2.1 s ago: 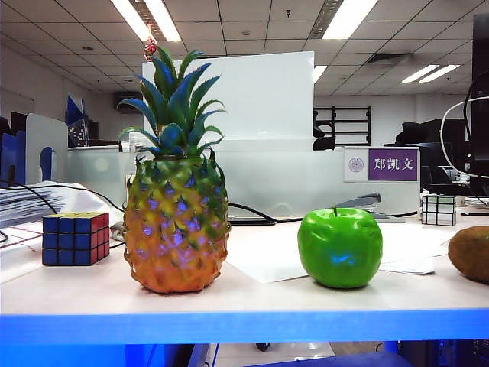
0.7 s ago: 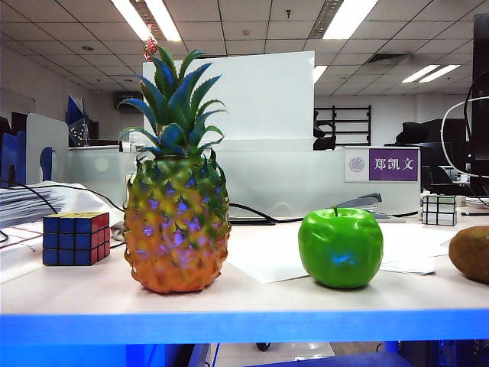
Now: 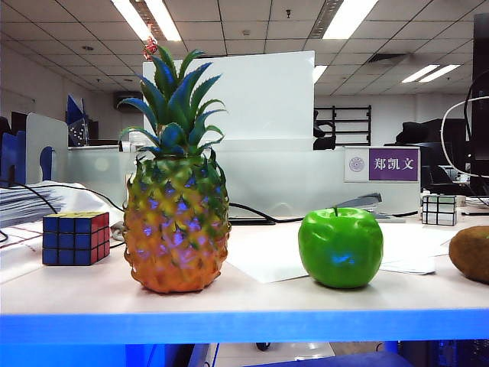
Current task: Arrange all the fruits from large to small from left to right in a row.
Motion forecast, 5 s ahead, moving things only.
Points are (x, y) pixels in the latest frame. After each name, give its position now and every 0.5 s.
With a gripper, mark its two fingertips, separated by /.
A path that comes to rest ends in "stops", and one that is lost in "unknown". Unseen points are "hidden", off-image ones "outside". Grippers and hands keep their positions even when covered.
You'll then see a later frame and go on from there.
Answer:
brown kiwi: (478, 254) (478, 254) (478, 254) (478, 254) (478, 254) (481, 253) (483, 234) (482, 224) (477, 253) (487, 252) (487, 250)
robot's right gripper: outside outside (450, 176)/outside (462, 195)/outside (465, 226)/outside (475, 260)/outside outside outside (485, 251)/outside (476, 276)/outside (459, 214)/outside

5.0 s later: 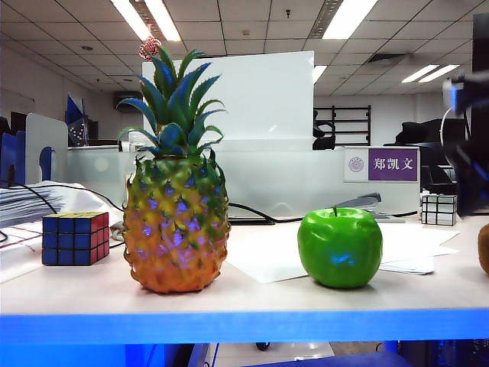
green apple: (340, 248) (340, 248) (340, 248) (339, 248) (335, 247) (334, 243) (331, 226) (335, 198) (355, 223) (345, 245) (350, 247)
robot's right gripper: (461, 218)/outside (379, 152)/(428, 175) (326, 184)/(377, 197) (325, 218)/(376, 218) (317, 246)/(369, 240) (314, 247)/(366, 240) (312, 232)/(353, 228) (316, 182)/(358, 183) (339, 216)/(382, 213) (321, 235)/(364, 234) (318, 237)/(374, 235)

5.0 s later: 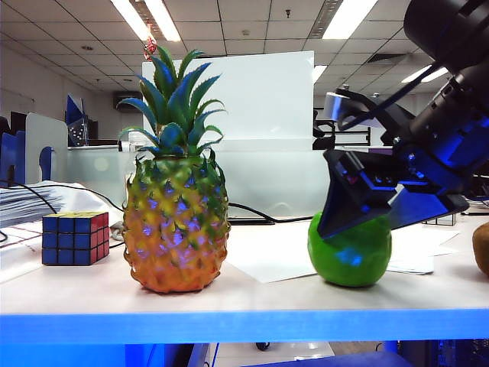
pineapple: (176, 187) (176, 187) (176, 187) (176, 187) (176, 187) (176, 188) (176, 188) (186, 187) (198, 187) (209, 186) (193, 170)
robot's right gripper: (319, 237)/(375, 234) (298, 195)/(352, 201) (217, 89)/(268, 122) (185, 32)/(238, 76) (145, 34)/(203, 76) (140, 82)/(200, 110) (168, 81)/(172, 83) (165, 61)/(169, 63) (175, 71)/(179, 73) (185, 78)/(189, 79) (176, 61)/(180, 63)

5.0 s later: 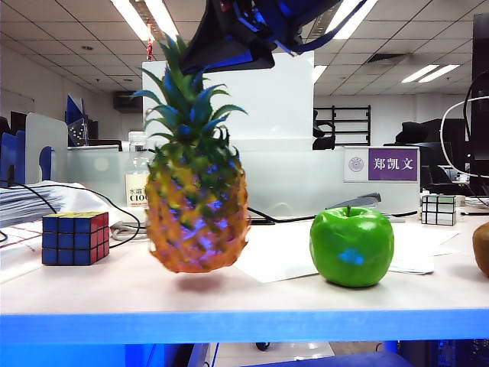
pineapple: (194, 170) (183, 179) (180, 187) (184, 190) stops
robot's right gripper: (177, 61)/(181, 63) (162, 75)/(166, 76) (158, 74)/(167, 79) (138, 58)/(188, 81) outside outside outside outside outside outside outside

